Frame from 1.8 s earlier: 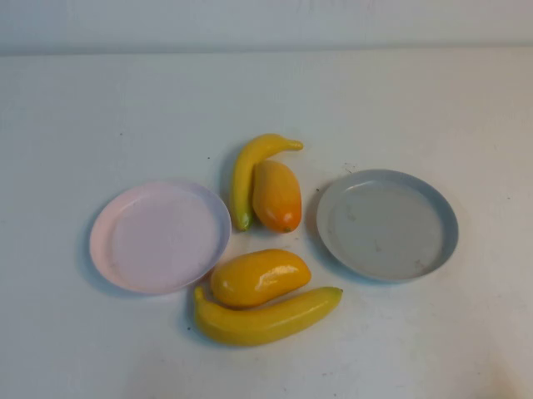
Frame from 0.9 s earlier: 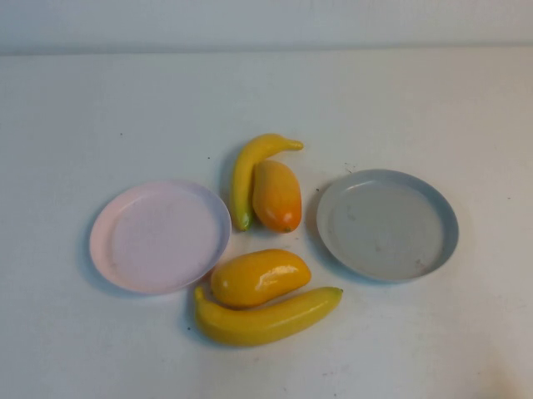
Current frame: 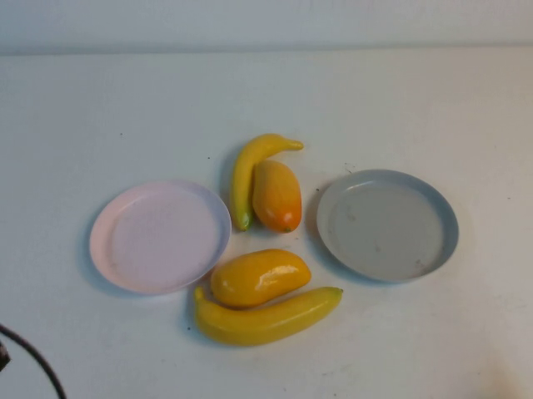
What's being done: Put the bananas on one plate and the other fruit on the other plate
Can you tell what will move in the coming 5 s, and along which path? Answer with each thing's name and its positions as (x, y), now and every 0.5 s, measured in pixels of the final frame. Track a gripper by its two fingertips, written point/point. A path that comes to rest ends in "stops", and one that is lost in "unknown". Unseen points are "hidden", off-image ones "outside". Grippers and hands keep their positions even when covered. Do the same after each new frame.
yellow mango: (259, 278) (259, 278) (259, 278) (259, 278) (259, 278) (258, 276) (263, 261) (183, 207) (145, 221) (138, 231) (139, 228)
robot's left gripper: outside (112, 270)/(112, 270) (235, 255)/(235, 255) (250, 246)/(267, 287) (254, 240)/(270, 285) (254, 252)/(268, 296) (251, 252)/(264, 286) (176, 175)/(208, 195) (119, 216)/(153, 231) (124, 191)/(168, 209) (234, 155)/(284, 161)

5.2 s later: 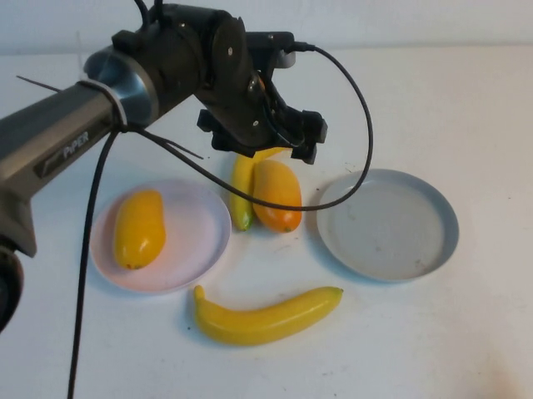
orange-tipped mango: (277, 196) (276, 196) (275, 197) (274, 172) (247, 142) (210, 178) (181, 239) (172, 249) stops
robot's left gripper: (256, 150)/(308, 156) (251, 190)/(299, 199) (258, 192)/(296, 200) (255, 173)/(293, 185) (236, 123)/(277, 137) (170, 182)/(215, 197) (155, 237)/(197, 254) (148, 205)/(196, 222) (75, 263)/(75, 263) outside outside

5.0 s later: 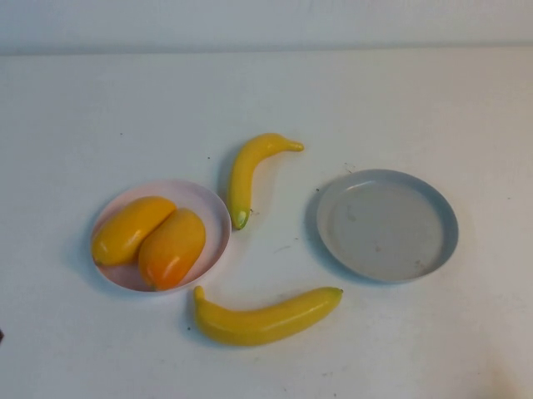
robot's right gripper: outside outside outside outside outside outside outside outside (435, 323)/(435, 322) (299, 342)/(296, 309) (292, 342)/(284, 303)

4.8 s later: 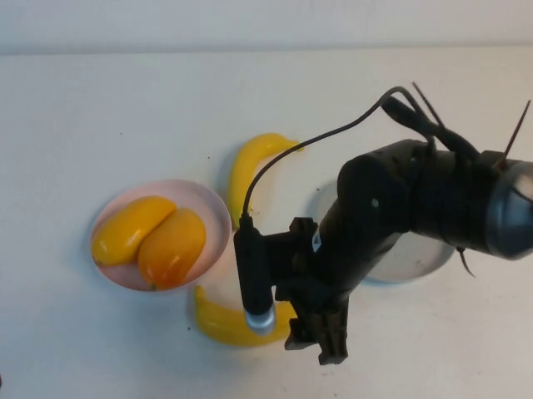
large banana: (263, 321) (263, 321) (274, 308) (343, 241) (371, 226) (382, 227) stops
small banana: (249, 170) (249, 170) (249, 170) (249, 170) (249, 170) (249, 170) (249, 170) (249, 170) (257, 172) (277, 133) (328, 150)
robot's right gripper: (293, 343)/(285, 302) (297, 332)/(290, 296) (305, 333)/(299, 306) (344, 261)/(360, 241) (382, 236)/(407, 230) (368, 230)/(407, 224) (254, 169)/(290, 168) (224, 170)/(258, 169) (241, 183)/(262, 180) (258, 160)/(281, 154) (301, 155)/(326, 150)

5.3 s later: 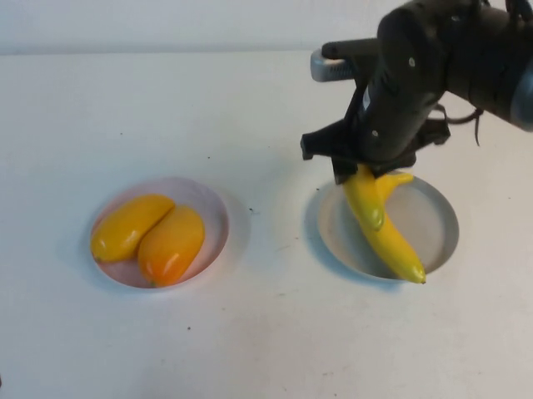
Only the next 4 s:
small banana: (362, 170) (350, 213) (350, 222) stops
robot's right gripper: (340, 177)/(367, 174) (331, 216)/(356, 216) (333, 231)/(362, 230) (356, 229)/(378, 226) (511, 329)/(511, 329) outside outside outside outside

